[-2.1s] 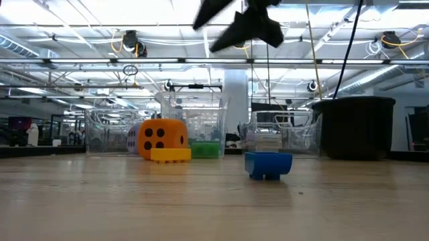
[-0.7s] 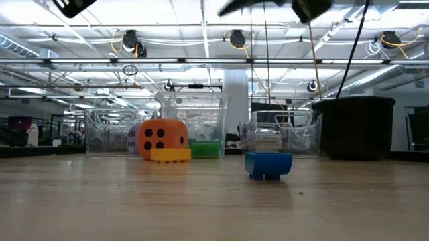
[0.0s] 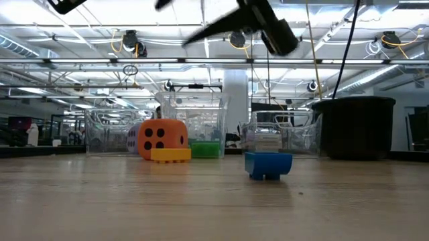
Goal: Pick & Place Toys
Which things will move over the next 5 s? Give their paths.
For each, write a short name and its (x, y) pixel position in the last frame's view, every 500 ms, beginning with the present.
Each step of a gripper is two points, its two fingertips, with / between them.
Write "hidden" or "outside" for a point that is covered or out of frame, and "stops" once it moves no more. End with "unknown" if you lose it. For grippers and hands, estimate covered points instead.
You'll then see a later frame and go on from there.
blue curved toy block: (268, 165) (268, 165) (281, 164) (318, 162) (363, 165) (363, 165) (363, 165) (363, 165) (363, 165) (358, 163) (275, 75)
robot's left gripper: outside outside outside outside outside outside outside outside outside outside (128, 3)/outside
robot's right gripper: (160, 11)/(182, 43) (195, 75)/(229, 103) (229, 129)/(264, 151) (293, 149)/(323, 156) (284, 88)/(307, 101) (311, 81)/(325, 97) (310, 78)/(319, 95) (336, 100)/(335, 112) (358, 155)/(362, 163) (361, 168)/(364, 170) (273, 99)/(280, 112)

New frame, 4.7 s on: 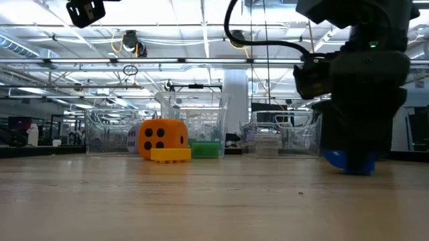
blue curved toy block: (350, 161) (250, 46) hidden hidden hidden hidden hidden hidden hidden (194, 23) (199, 92)
robot's left gripper: outside (144, 2)/outside outside outside outside outside outside outside outside (206, 22)/(208, 13) (207, 92)/(210, 88)
robot's right gripper: (350, 166)/(352, 168) (226, 12)/(232, 32) outside outside outside outside outside outside outside outside/(207, 4) (208, 25)/(216, 47)

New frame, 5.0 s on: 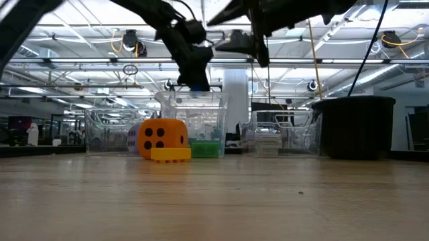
blue curved toy block: (199, 92) (203, 120) (203, 136) (204, 145) stops
robot's left gripper: (207, 92)/(210, 88) (208, 122)/(212, 120) (203, 132)/(208, 129) (202, 110)/(208, 106) (199, 47)/(205, 38) (172, 12)/(177, 4) (142, 36)/(145, 26) (109, 92)/(114, 85) (156, 89)/(164, 82) (172, 116)/(180, 110) (171, 117)/(180, 112)
robot's right gripper: (208, 25)/(216, 47) (235, 74)/(244, 89) (241, 80)/(250, 93) (242, 80)/(250, 93) (249, 66)/(250, 81) (243, 38)/(242, 59) (223, 40)/(230, 61) (194, 11)/(200, 39) (188, 37)/(197, 63) (189, 42)/(198, 67) (190, 44)/(199, 69)

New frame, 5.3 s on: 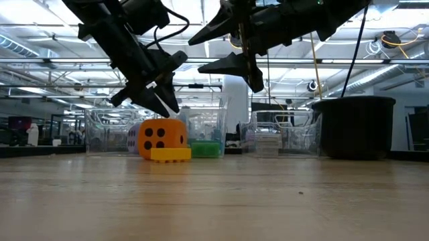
large orange die: (163, 139) (164, 137) (153, 138) (141, 138) stops
robot's left gripper: (171, 116)/(179, 111) (164, 122)/(173, 117) (142, 101)/(146, 87) (145, 52)/(148, 40) (152, 61)/(157, 49) (136, 81)/(148, 62) (137, 81)/(148, 61) (137, 81)/(148, 61) (136, 94)/(150, 76) (134, 112)/(151, 98) (136, 112)/(152, 96)
robot's right gripper: (190, 44)/(199, 69) (190, 45)/(199, 70) (192, 34)/(199, 58) (192, 38)/(200, 61) (193, 39)/(200, 62) (193, 39)/(200, 62) (193, 39)/(200, 62) (193, 40)/(200, 63) (193, 42)/(201, 65) stops

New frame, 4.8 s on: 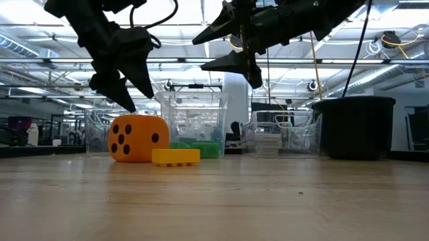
large orange die: (139, 139) (139, 139) (139, 139) (144, 138) (155, 138) (156, 138) (157, 138) (157, 137) stops
robot's left gripper: (135, 112)/(152, 97) (133, 113)/(151, 99) (127, 122)/(151, 112) (134, 126)/(158, 114) (133, 137)/(156, 129) (134, 140)/(153, 134) (135, 142)/(154, 138) (135, 143)/(153, 139) (136, 142)/(150, 138) (137, 127)/(149, 121) (141, 125)/(147, 121)

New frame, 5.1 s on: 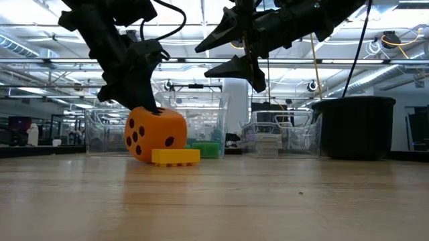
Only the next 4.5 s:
large orange die: (156, 135) (154, 94) (139, 78) (126, 82) (120, 111) (122, 121) (124, 130) (129, 136) (132, 138) (132, 138)
robot's left gripper: (141, 123)/(147, 119) (147, 84)/(151, 78) (144, 33)/(149, 30) (127, 67)/(131, 67) (125, 96)/(128, 97) (128, 106)/(131, 107) (128, 117)/(132, 118) (126, 117)/(137, 119) (145, 89)/(156, 87) (165, 22)/(175, 9)
robot's right gripper: (197, 51)/(205, 73) (199, 56)/(208, 77) (199, 56)/(207, 77) (199, 56)/(207, 77) (200, 59)/(209, 80) stops

